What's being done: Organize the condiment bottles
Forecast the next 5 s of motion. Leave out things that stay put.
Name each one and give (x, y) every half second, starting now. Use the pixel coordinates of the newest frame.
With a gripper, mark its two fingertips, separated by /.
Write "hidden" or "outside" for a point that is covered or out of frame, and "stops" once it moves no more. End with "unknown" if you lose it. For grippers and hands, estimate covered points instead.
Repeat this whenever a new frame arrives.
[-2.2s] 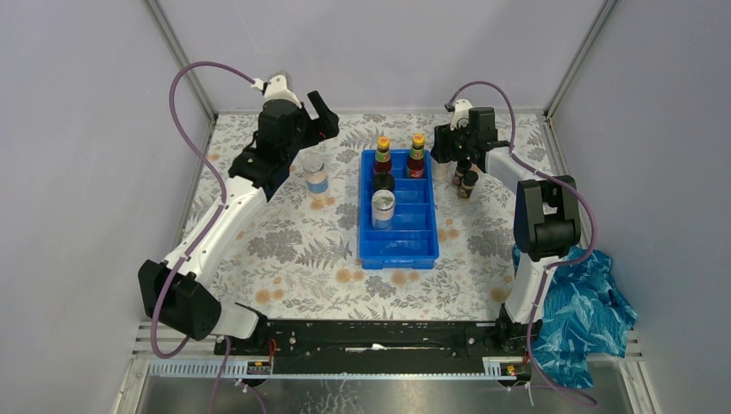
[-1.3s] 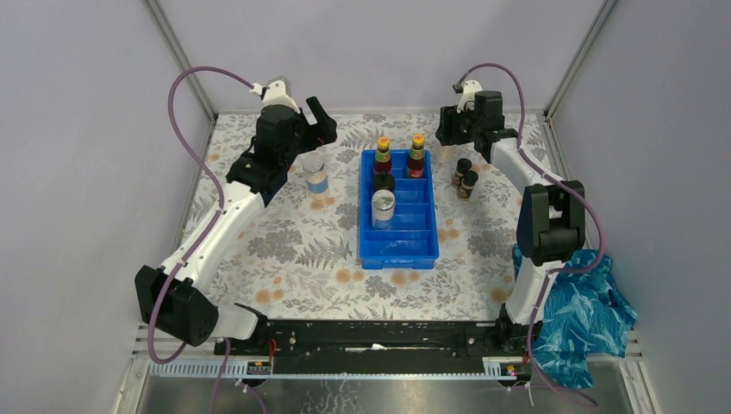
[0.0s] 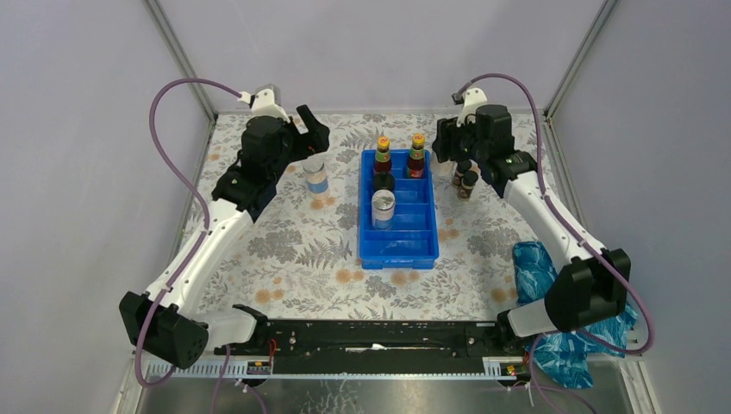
black-capped jar of pale powder: (443, 161) (431, 186) (420, 194) (414, 192) stops
robot's left gripper: (295, 135)/(326, 126) (296, 141)/(326, 133) (296, 144)/(327, 135) (296, 147)/(327, 138) (296, 148)/(327, 140) (297, 150)/(327, 142) stops
robot's right gripper: (435, 145)/(457, 139) (419, 175)/(440, 166) (408, 183)/(429, 173) (401, 181)/(421, 172) (398, 176)/(418, 167) (398, 175)/(418, 165) (402, 182)/(422, 173) (404, 185)/(424, 177) (405, 186)/(426, 179) (405, 186)/(430, 179) (404, 176)/(431, 168)

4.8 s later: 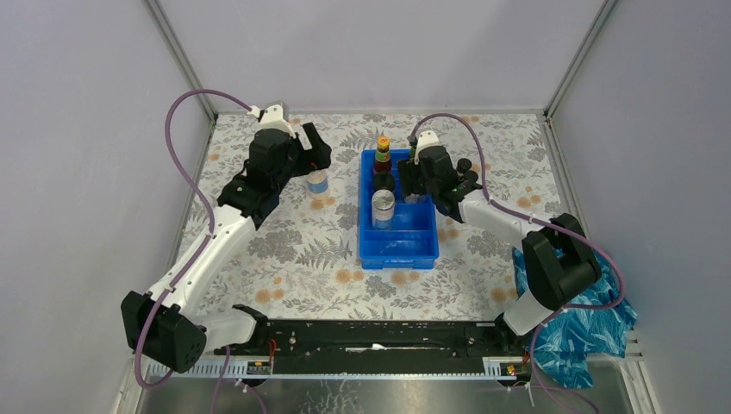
silver-lidded jar with blue label: (315, 174) (315, 174) (315, 174) (315, 174) hidden (317, 173) (321, 174) (333, 183) (345, 191) (356, 201) hidden
robot's left gripper: (298, 153)/(329, 146) (294, 159)/(326, 153) (297, 172)/(329, 170) (300, 166)/(332, 165) (302, 165)/(333, 165) (304, 160)/(331, 160) (306, 160)/(325, 159) (299, 160)/(318, 157) (313, 153)/(335, 152) (363, 175)/(387, 183) (404, 194)/(425, 207)
robot's right gripper: (404, 181)/(430, 173) (413, 162)/(443, 155) (434, 163)/(466, 160) (436, 170)/(469, 167) (438, 173)/(471, 171) (439, 175)/(471, 172) (440, 175)/(472, 173) (442, 175)/(475, 173) (452, 172)/(486, 172) (484, 159)/(516, 169) (504, 157)/(534, 171)

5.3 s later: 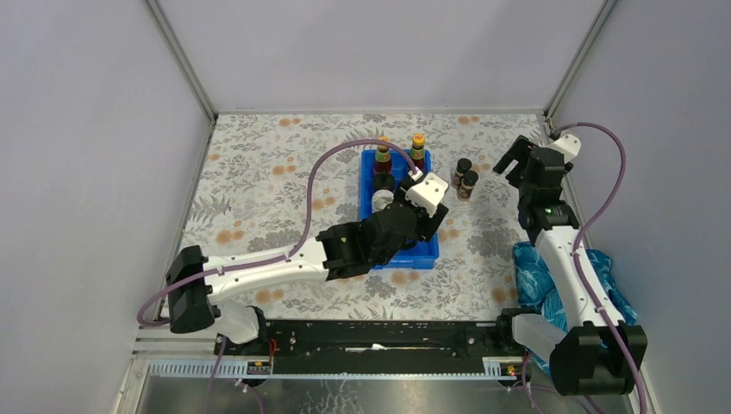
robot's left gripper: (420, 194)/(440, 208) (410, 184)/(430, 195) (410, 177)/(428, 187) (410, 180)/(427, 190) (407, 186)/(425, 195) (410, 187)/(427, 196) (411, 188)/(428, 197) (410, 186)/(428, 194) stops

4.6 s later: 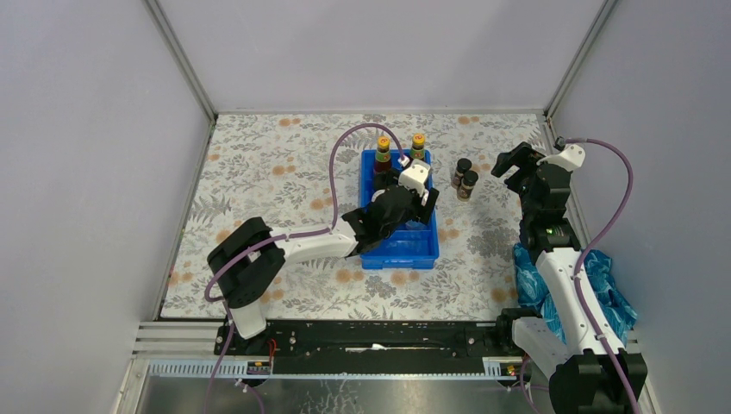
small black-capped spice jar: (461, 173) (461, 173) (461, 173) (461, 173) (461, 173) (461, 173) (460, 173) (460, 172) (461, 160) (460, 150) (454, 167)
robot's left gripper: (406, 184)/(432, 196) (407, 182)/(434, 195) (412, 160)/(445, 174) (399, 179)/(433, 191) (387, 191)/(420, 203) (382, 195)/(414, 206) (381, 196)/(414, 207) (381, 196)/(414, 207) (380, 196)/(413, 206) (369, 190)/(403, 199) (356, 191)/(390, 198)
robot's right gripper: (502, 154)/(529, 168) (497, 156)/(524, 169) (473, 146)/(500, 157) (458, 151)/(486, 158) (451, 159)/(480, 161) (452, 162)/(478, 163) (456, 163)/(471, 164) (456, 163)/(471, 163) (456, 153)/(471, 153) (457, 137)/(472, 137) (452, 157)/(470, 155)

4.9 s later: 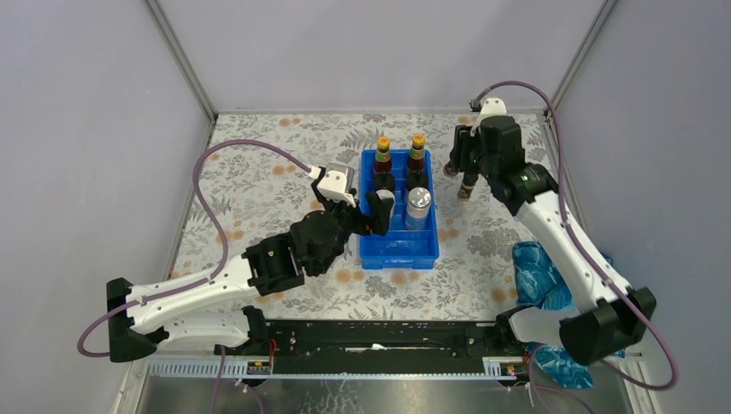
small black-capped spice jar: (455, 164) (449, 193) (426, 216) (400, 235) (390, 236) (380, 237) (382, 235) (386, 239) stops
robot's left gripper: (358, 191)/(392, 199) (348, 186)/(384, 193) (349, 182)/(386, 189) (349, 179)/(385, 186) (339, 176)/(375, 184) (321, 169)/(358, 176) (317, 171)/(354, 179) stops
robot's right gripper: (452, 154)/(469, 153) (448, 184)/(465, 179) (425, 212)/(439, 204) (397, 226)/(409, 216) (381, 234)/(393, 224) (373, 231)/(385, 220) (374, 227)/(385, 217) (377, 235)/(389, 225) stops

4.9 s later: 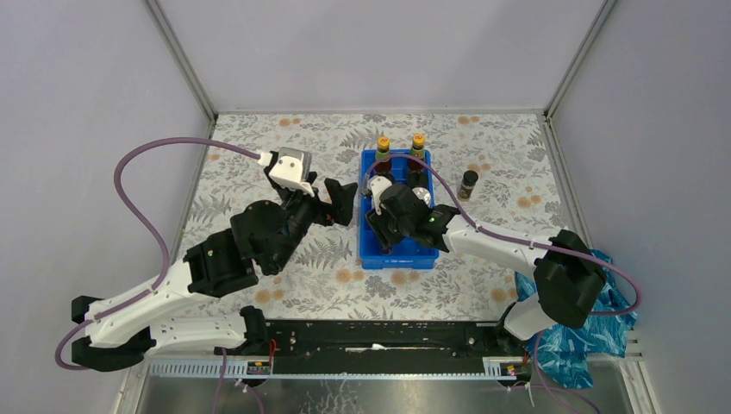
robot's right gripper: (376, 237)/(388, 227) (376, 241)/(392, 227) (377, 238)/(393, 224) (371, 216)/(389, 201) (404, 180)/(430, 170) (449, 165)/(477, 164) (458, 175)/(486, 177) (457, 178)/(483, 181) (460, 176)/(481, 179) stops

